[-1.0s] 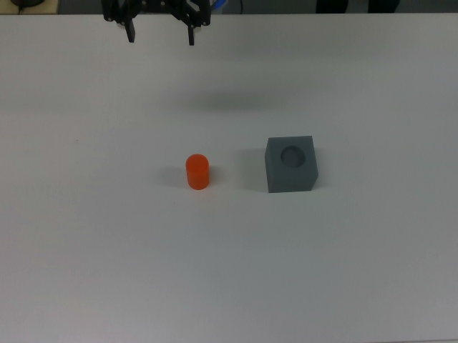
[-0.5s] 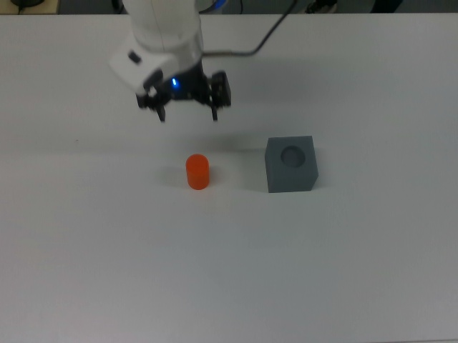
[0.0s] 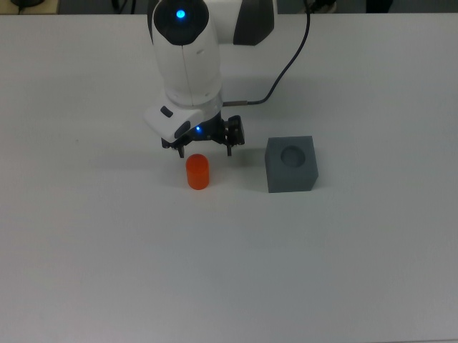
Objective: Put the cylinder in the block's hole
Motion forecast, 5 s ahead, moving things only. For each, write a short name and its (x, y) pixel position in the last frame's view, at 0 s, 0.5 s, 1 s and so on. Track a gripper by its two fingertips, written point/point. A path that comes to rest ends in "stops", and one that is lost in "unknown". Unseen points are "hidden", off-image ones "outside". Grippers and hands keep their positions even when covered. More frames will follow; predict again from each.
orange cylinder: (198, 171) (198, 172) (205, 169) (234, 153) (275, 142) (290, 141) (297, 142) (297, 142) (295, 146) stops
gripper: (185, 154)/(229, 152) (180, 166)/(220, 165) (188, 172)/(211, 171) (210, 152)/(234, 150) (271, 140)/(296, 137) (280, 140)/(304, 137) (287, 141)/(311, 138) (287, 141)/(311, 138) (278, 145)/(307, 142) (274, 148)/(308, 144) (281, 148)/(304, 146)

